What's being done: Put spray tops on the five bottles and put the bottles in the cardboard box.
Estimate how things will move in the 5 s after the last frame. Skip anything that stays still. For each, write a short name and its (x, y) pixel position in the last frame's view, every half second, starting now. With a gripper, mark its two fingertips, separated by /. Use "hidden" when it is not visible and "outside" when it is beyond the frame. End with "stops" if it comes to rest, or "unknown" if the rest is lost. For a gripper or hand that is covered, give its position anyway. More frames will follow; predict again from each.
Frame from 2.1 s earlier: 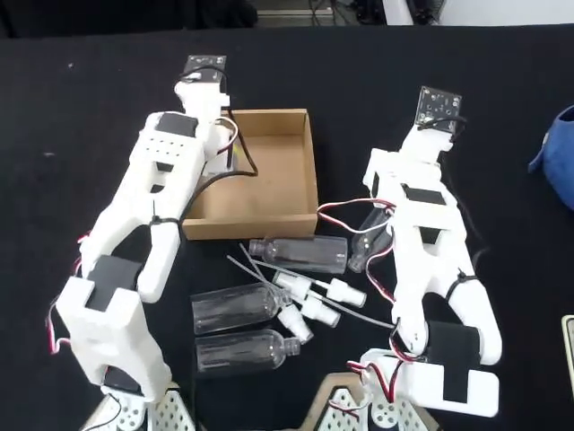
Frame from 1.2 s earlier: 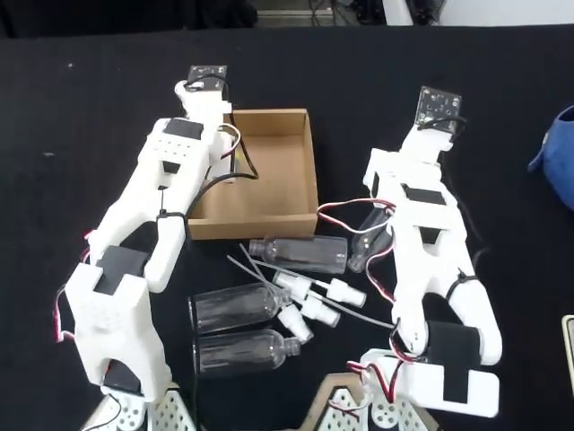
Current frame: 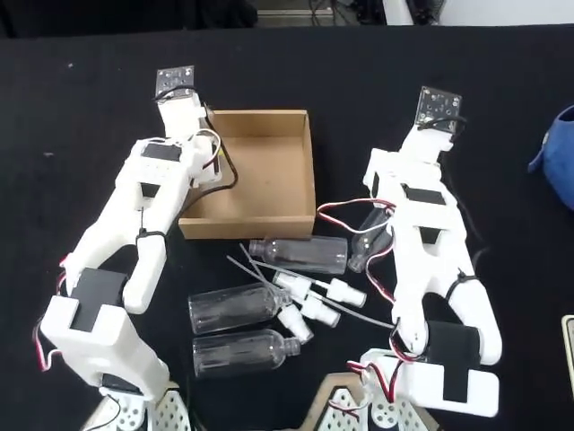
left gripper: (185, 137)/(220, 136) (185, 136)/(220, 136) (182, 137)/(222, 136) (134, 154)/(198, 149) (81, 196)/(153, 186) (88, 236)/(147, 215) (79, 242)/(134, 215) (96, 247)/(149, 223) (110, 227)/(175, 213) (114, 228)/(178, 216) (117, 229)/(181, 219)
right gripper: (400, 205)/(414, 207) (400, 205)/(414, 207) (400, 205)/(414, 207) (400, 204)/(415, 207) (399, 201)/(415, 203) (388, 192)/(408, 191) (377, 184)/(404, 181) (370, 222)/(407, 220) (360, 230)/(396, 233) stops

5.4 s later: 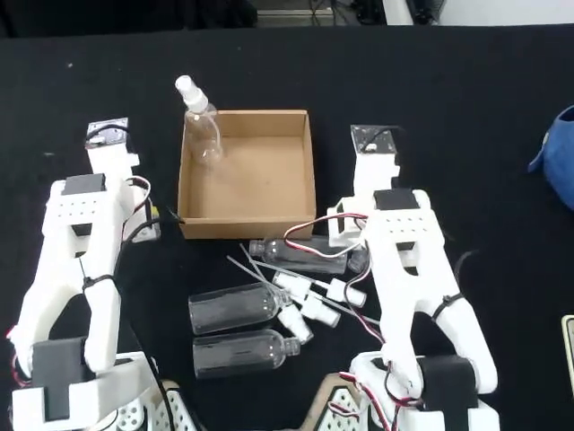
clear plastic bottle: (238, 307) (238, 307) (238, 307) (238, 307) (238, 307) (238, 307) (238, 307) (237, 306) (236, 305) (235, 303) (222, 305)
clear plastic bottle: (244, 353) (244, 353) (244, 353) (244, 353) (243, 353) (240, 353) (238, 354) (238, 355) (243, 359) (248, 362) (251, 365)
clear plastic bottle: (375, 230) (374, 230) (377, 229) (389, 228) (396, 225) stops
left gripper: (119, 230)/(184, 222) (126, 252)/(189, 261) (156, 286)/(200, 326) (195, 299)/(222, 350) (205, 298)/(232, 349) (203, 297)/(229, 348) (200, 296)/(225, 346) (202, 294)/(225, 343) (210, 291)/(229, 335) (217, 288)/(233, 327) (206, 290)/(221, 328)
right gripper: (358, 227)/(393, 233) (357, 227)/(392, 233) (360, 227)/(395, 233) (372, 225)/(407, 232) (379, 222)/(413, 230) stops

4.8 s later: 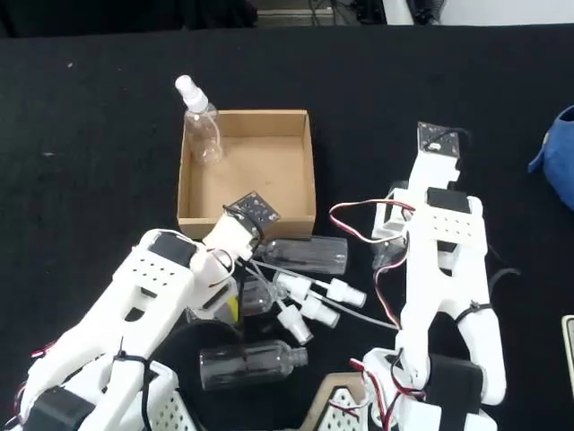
clear plastic bottle: (234, 302) (203, 311) (195, 305) (195, 305) (195, 305) (195, 305) (195, 305) (192, 301) (163, 293) (96, 288) (57, 284)
left gripper: (222, 286)/(236, 322) (182, 296)/(199, 338) (95, 308)/(126, 339) (92, 303)/(127, 334) (124, 298)/(157, 333) (156, 294)/(187, 333) (178, 292)/(204, 331) (176, 292)/(196, 328) (142, 290)/(164, 324) (77, 288)/(105, 319) (42, 286)/(74, 315)

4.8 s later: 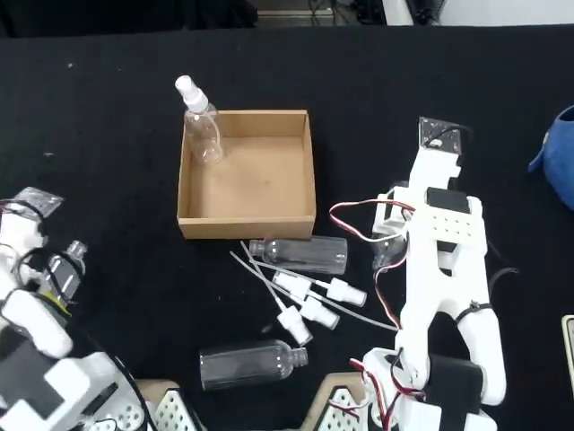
clear plastic bottle: (56, 285) (58, 283) (60, 281) (64, 275) (69, 265) (74, 256) (78, 258) (82, 260) stops
left gripper: (39, 286)/(70, 316) (47, 285)/(79, 313) (56, 284)/(88, 310) (57, 276)/(93, 290) (53, 263)/(94, 258) (48, 251)/(96, 226) (53, 255)/(99, 230) (57, 259)/(103, 233) (60, 262)/(106, 236) stops
right gripper: (378, 219)/(416, 227) (378, 220)/(416, 228) (378, 221)/(416, 229) (377, 233)/(413, 235) (376, 252)/(407, 244) (375, 272)/(402, 254) (361, 284)/(383, 264) (347, 296)/(365, 275) (336, 306)/(349, 284) (336, 307)/(345, 288) (344, 304)/(353, 286)

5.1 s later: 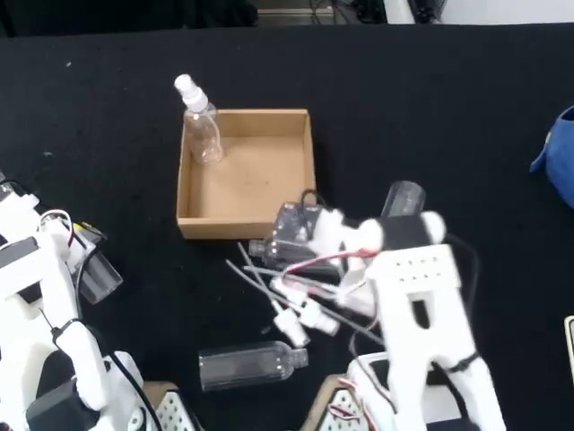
white spray top with tube: (330, 289) (453, 224) (470, 227) (486, 229) (475, 265) (473, 272) (480, 276) (487, 287) (478, 298) (468, 296) (465, 293)
right gripper: (346, 304)/(355, 285) (458, 250)/(475, 236) (464, 244)/(482, 242) (470, 238)/(489, 248) (462, 276)/(480, 273) (458, 282)/(476, 290) (464, 276)/(472, 293) (476, 273)/(467, 290) (478, 277)/(461, 286) (472, 275)/(453, 283) (469, 273)/(450, 281)

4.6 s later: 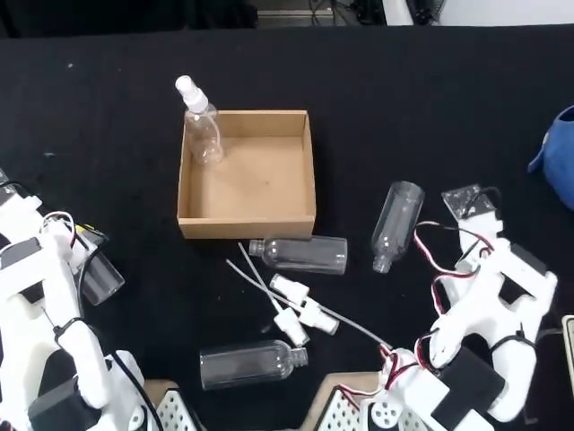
clear plastic bottle: (86, 264) (86, 264) (86, 264) (86, 259) (123, 220) (162, 185) (175, 179) (170, 175) stops
white spray top with tube: (466, 295) (465, 293) hidden hidden hidden (324, 51) (265, 50) (233, 67) (217, 77) (202, 88) (190, 79)
left gripper: (62, 264)/(108, 238) (62, 264)/(108, 238) (61, 264)/(106, 237) (61, 259)/(101, 229) (100, 215)/(146, 202) (140, 175)/(194, 178) (152, 163)/(209, 169) (146, 156)/(205, 162) stops
right gripper: (470, 275)/(451, 283) (471, 273)/(452, 281) (484, 260)/(465, 267) (488, 186)/(466, 193) (417, 99)/(383, 110) (345, 37)/(302, 54) (285, 37)/(242, 56) (253, 51)/(208, 71) (241, 62)/(192, 77) (230, 74)/(176, 84) (215, 62)/(166, 70)

